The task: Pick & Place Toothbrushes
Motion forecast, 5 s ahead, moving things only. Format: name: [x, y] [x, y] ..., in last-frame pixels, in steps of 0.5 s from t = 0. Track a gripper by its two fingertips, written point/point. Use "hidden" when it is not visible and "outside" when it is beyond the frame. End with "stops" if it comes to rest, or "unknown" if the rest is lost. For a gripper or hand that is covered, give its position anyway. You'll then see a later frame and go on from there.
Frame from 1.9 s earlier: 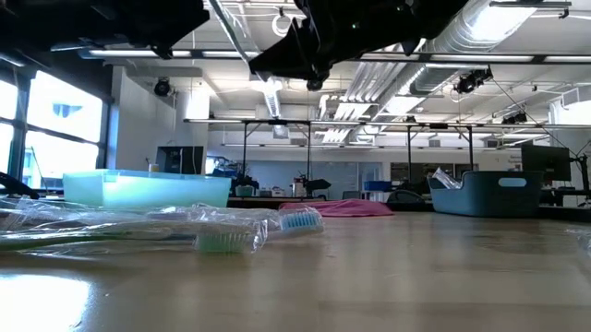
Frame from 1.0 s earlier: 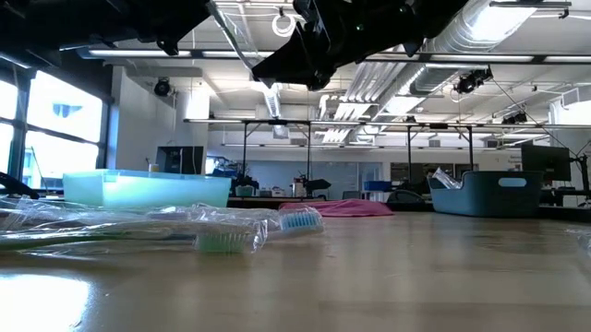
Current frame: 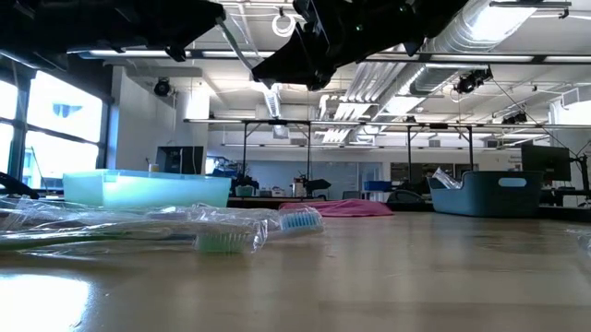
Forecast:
green wrapped toothbrush: [235, 42] [235, 43] [234, 47] [224, 66] [191, 94] [164, 137] [164, 167] hidden hidden hidden hidden
robot's left gripper: [224, 13]/[222, 9] [224, 12]/[223, 9] [225, 18]/[224, 15] [228, 56]/[229, 55] [201, 82]/[202, 82] [167, 130]/[170, 130] [163, 170]/[166, 170] [174, 175]/[178, 176] [180, 174]/[183, 175] [194, 153]/[196, 154] [177, 143]/[177, 143]
robot's right gripper: [256, 73]/[257, 75] [257, 74]/[258, 78] [272, 59]/[274, 74] [304, 61]/[303, 78] [302, 67]/[302, 84] [301, 67]/[302, 84] [301, 67]/[302, 84] [301, 68]/[303, 84] [301, 68]/[303, 84] [304, 72]/[305, 88] [307, 75]/[308, 91]

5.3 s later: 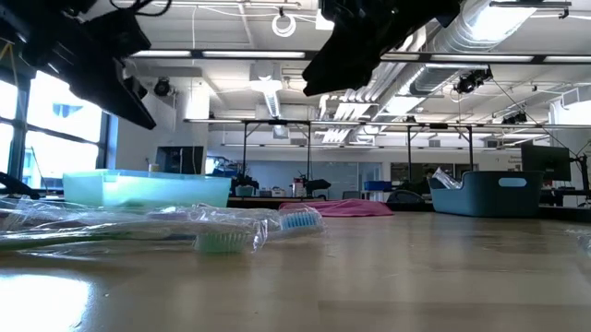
purple wrapped toothbrush: [109, 215] [109, 215] [109, 215] [109, 215] [109, 215] [109, 215] [109, 215] [109, 215] [112, 206] [134, 149] [172, 56]
robot's left gripper: [154, 126]/[150, 123] [140, 120]/[133, 116] [121, 145]/[113, 142] [73, 168]/[60, 164] [77, 191]/[64, 189] [72, 219]/[59, 220] [68, 229]/[55, 231] [56, 233]/[50, 233] [52, 227]/[50, 228] [90, 166]/[90, 166] [143, 83]/[143, 83]
robot's right gripper: [305, 77]/[307, 91] [304, 76]/[307, 91] [303, 75]/[306, 90] [302, 73]/[305, 89] [302, 73]/[305, 88] [302, 73]/[305, 89] [302, 73]/[305, 89] [302, 73]/[305, 89] [303, 74]/[307, 92] [312, 29]/[313, 55] outside/[338, 22]

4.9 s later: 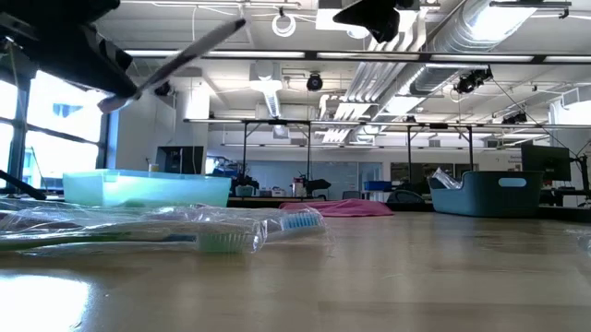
purple wrapped toothbrush: [173, 65] [175, 31] [192, 32] [199, 33] [207, 35] [210, 36] [210, 37] [211, 38] [212, 47] [212, 47] [223, 49]
robot's left gripper: [135, 95]/[135, 95] [155, 42]/[155, 42] [177, 51]/[177, 51] [181, 54]/[181, 53] [188, 57]/[188, 57] [191, 58]/[191, 57] [191, 59]/[191, 59] [191, 60]/[191, 59] [192, 62]/[190, 54] stops
robot's right gripper: outside/[335, 17] [339, 7]/[335, 35] outside/[278, 13] outside/[250, 16] outside outside outside outside outside outside [248, 2]/[249, 3]

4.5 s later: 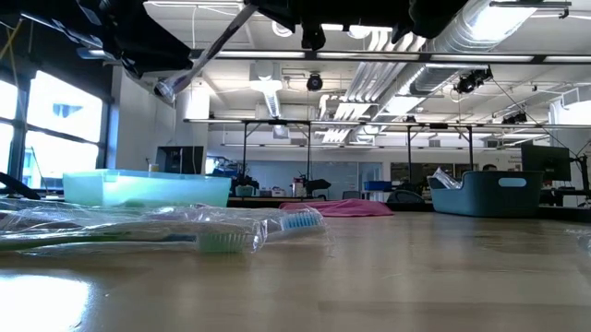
purple wrapped toothbrush: [212, 47] [223, 49] [234, 51] [284, 42] [360, 26] [416, 22] hidden hidden hidden hidden hidden
robot's left gripper: [192, 64]/[189, 52] [192, 64]/[189, 52] [188, 72]/[183, 63] [168, 68]/[161, 60] [156, 82]/[149, 75] [152, 89]/[145, 82] stops
robot's right gripper: outside [248, 2]/[249, 3] [250, 6]/[250, 8] [285, 9]/[286, 10] outside [451, 3]/[451, 5] [574, 15]/[576, 17] outside outside outside outside

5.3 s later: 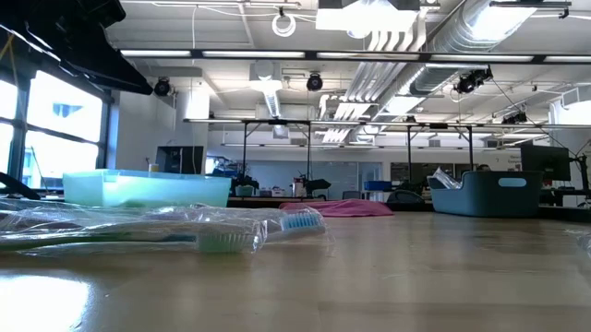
robot's left gripper: [152, 90]/[145, 82] [151, 90]/[145, 82] [149, 93]/[143, 86] [150, 92]/[144, 84] [150, 92]/[145, 83] [149, 93]/[145, 82] [150, 92]/[146, 82] [149, 95]/[146, 84] [152, 93]/[148, 81] [161, 96]/[152, 88] [162, 133]/[150, 133]
robot's right gripper: outside outside outside [495, 87]/[501, 98] [352, 40]/[356, 55] [311, 97]/[317, 105] [267, 120]/[274, 129] [256, 125]/[263, 135] [264, 132]/[270, 142] [296, 137]/[301, 146] [295, 128]/[299, 136]

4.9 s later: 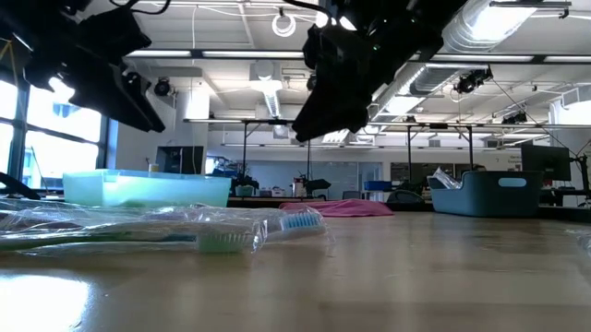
orange wrapped toothbrush: [192, 216] [192, 216] [192, 216] [192, 216] [192, 216] [192, 216] [185, 214] [168, 202] [187, 139] [239, 46] [252, 20]
robot's left gripper: [162, 127]/[150, 126] [166, 155]/[155, 158] [166, 165]/[153, 165] [159, 199]/[144, 201] [160, 215]/[143, 219] [151, 223]/[134, 224] [108, 223]/[107, 223] [63, 204]/[63, 204] [93, 144]/[93, 144] [178, 63]/[178, 63] [205, 42]/[205, 42]
robot's right gripper: [296, 128]/[299, 136] [295, 127]/[299, 136] [295, 127]/[298, 136] [294, 127]/[298, 135] [294, 127]/[298, 135] [294, 127]/[298, 135] [294, 127]/[298, 136] [297, 130]/[301, 138] [342, 99]/[341, 114] [344, 86]/[341, 101] [284, 29]/[285, 41]

